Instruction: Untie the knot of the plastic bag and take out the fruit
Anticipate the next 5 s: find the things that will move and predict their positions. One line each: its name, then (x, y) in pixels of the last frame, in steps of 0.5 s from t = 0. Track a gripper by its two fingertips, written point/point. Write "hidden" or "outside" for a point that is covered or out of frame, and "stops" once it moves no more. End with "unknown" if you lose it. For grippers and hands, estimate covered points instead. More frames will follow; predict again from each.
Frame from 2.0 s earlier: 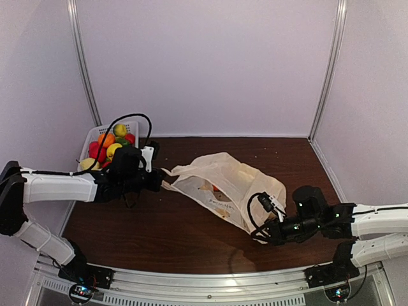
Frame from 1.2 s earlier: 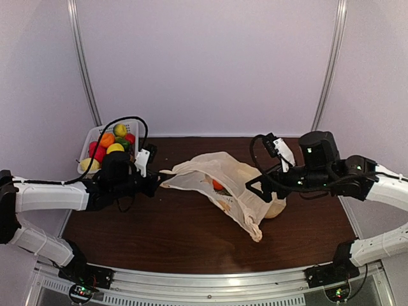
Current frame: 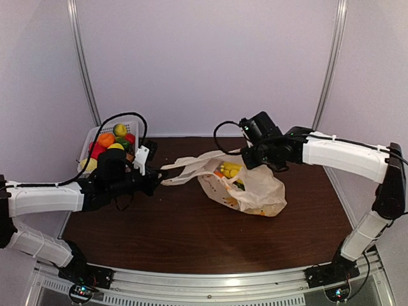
cream plastic bag with banana print: (237, 183) (242, 179) (241, 182) (241, 184) (237, 186) (230, 189) (225, 192) (227, 192) (224, 193) stops
orange: (219, 179) hidden hidden hidden (216, 183) (215, 186) stops
bunch of green grapes: (237, 186) hidden hidden hidden hidden hidden (238, 196) (237, 194) (237, 193) (237, 193) hidden
robot's left gripper: (166, 172)/(166, 172) (171, 161)/(172, 161) (161, 161)/(162, 161) (159, 164)/(159, 165) (166, 165)/(166, 165) (164, 169)/(164, 169) (162, 172)/(162, 172) (162, 179)/(162, 179) (160, 179)/(160, 179) stops
robot's right gripper: (252, 153)/(252, 153) (269, 145)/(270, 145) (285, 161)/(294, 159) (289, 165)/(303, 162) (260, 159)/(273, 153) (247, 193)/(263, 185) (258, 227)/(273, 220) (236, 200)/(252, 193) (220, 239)/(235, 230) (215, 233)/(232, 222) (216, 205)/(231, 199)

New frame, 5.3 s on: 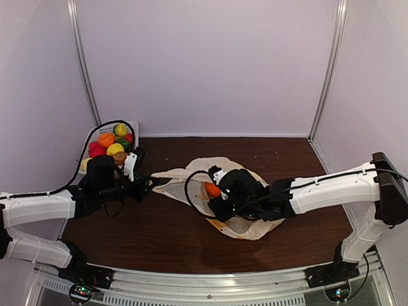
orange: (214, 187) (214, 186) (214, 185) (214, 184) (213, 182) (212, 181) (221, 189) (234, 198) (237, 186) (226, 186) (223, 189)
bunch of green grapes: hidden hidden (238, 196) (238, 195) (238, 195) (238, 195) (236, 192) (232, 190) (234, 192) (235, 192) hidden
robot's left gripper: (158, 180)/(158, 180) (159, 175)/(159, 175) (160, 176)/(160, 176) (161, 178)/(161, 178) (161, 179)/(161, 179) (160, 178)/(161, 178) (160, 177)/(160, 177) (157, 173)/(159, 174) (139, 157)/(154, 169) (189, 182)/(202, 215) (207, 172)/(222, 209)
robot's right gripper: (209, 204)/(221, 198) (211, 217)/(220, 210) (217, 197)/(228, 192) (206, 183)/(222, 178) (202, 184)/(217, 179) (202, 184)/(216, 179) (210, 192)/(225, 185) (224, 203)/(239, 195) (226, 191)/(240, 184) (216, 187)/(221, 182) (212, 191)/(213, 187)

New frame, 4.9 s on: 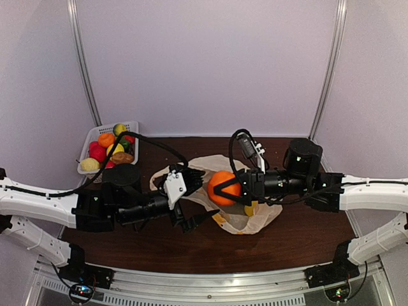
orange: (224, 188) (221, 190) (219, 192) (213, 190) (205, 186) (141, 143) hidden (105, 157) stops
robot's left gripper: (204, 173)/(218, 210) (214, 175)/(227, 213) (215, 174)/(228, 210) (216, 177)/(227, 208) (202, 172)/(214, 201) (135, 139)/(151, 150) (100, 146)/(117, 149) (97, 155)/(112, 155) (96, 158)/(111, 158) (98, 160)/(113, 159) (96, 157)/(113, 156)
robot's right gripper: (214, 190)/(215, 185) (211, 193)/(211, 189) (209, 195)/(209, 191) (209, 195)/(209, 190) (230, 166)/(233, 162) (247, 161)/(259, 162) (254, 163)/(267, 164) (252, 169)/(266, 169) (252, 169)/(266, 170) (249, 172)/(264, 173) (249, 174)/(264, 175)

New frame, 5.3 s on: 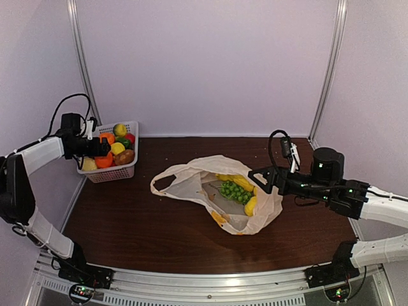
robot's left gripper: (93, 149)/(111, 148) (95, 140)/(113, 140) (165, 139)/(174, 155) (171, 160)/(181, 173) (178, 170)/(182, 176) (177, 171)/(182, 176) (180, 174)/(180, 174) stops
robot's right gripper: (249, 173)/(263, 175) (251, 176)/(267, 176) (249, 177)/(262, 170) (233, 195)/(247, 185) (220, 198)/(236, 187) (214, 200)/(231, 190) (216, 198)/(232, 191) (223, 194)/(237, 190) (226, 189)/(241, 184) (226, 187)/(238, 184) (228, 188)/(232, 187)

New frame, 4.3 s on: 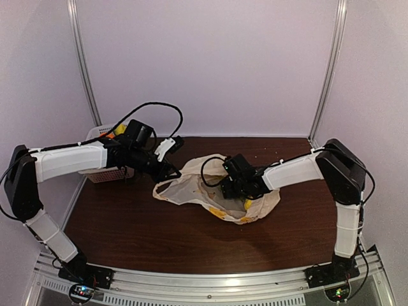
bunch of green grapes: (234, 191) (233, 192) (230, 193) (222, 188) (224, 183) (224, 177) (225, 171) (224, 169) (220, 177) (223, 171) (225, 167)
robot's left gripper: (180, 175)/(180, 176) (180, 176)/(180, 176) (180, 176)/(180, 176) (179, 176)/(179, 176) (170, 165)/(180, 173) (181, 147)/(190, 155) (211, 157)/(221, 168) (216, 153)/(225, 162) (219, 154)/(224, 160) (221, 152)/(224, 159) (222, 157)/(226, 165)
robot's right gripper: (224, 188)/(240, 184) (229, 185)/(234, 184) (225, 189)/(228, 187) (220, 185)/(223, 183) (222, 179)/(224, 178) (225, 160)/(227, 159) (222, 164)/(223, 163) (223, 166)/(224, 165) (220, 171)/(221, 170) (221, 170)/(222, 169) (226, 163)/(226, 162)

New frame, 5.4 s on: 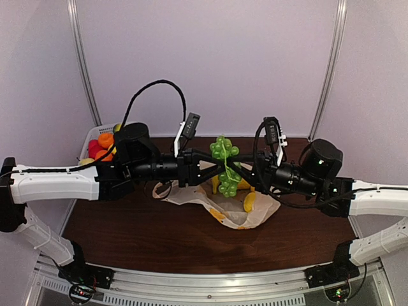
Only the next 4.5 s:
bunch of green grapes: (226, 166) (225, 166) (224, 166) (223, 166) (187, 145) (140, 123) (129, 122) (127, 122) (126, 124) (126, 131)
robot's left gripper: (225, 163)/(227, 166) (225, 163)/(227, 165) (219, 155)/(219, 155) (217, 157)/(217, 157) (182, 133)/(182, 134) (136, 109)/(136, 109) (125, 115)/(126, 115) (125, 112)/(125, 112) (122, 113)/(122, 113) (118, 117)/(123, 116)
robot's right gripper: (226, 161)/(227, 160) (227, 159)/(228, 156) (228, 167)/(234, 158) (231, 164)/(238, 156) (247, 160)/(258, 153) (250, 161)/(262, 155) (250, 161)/(263, 156) (248, 167)/(261, 162) stops

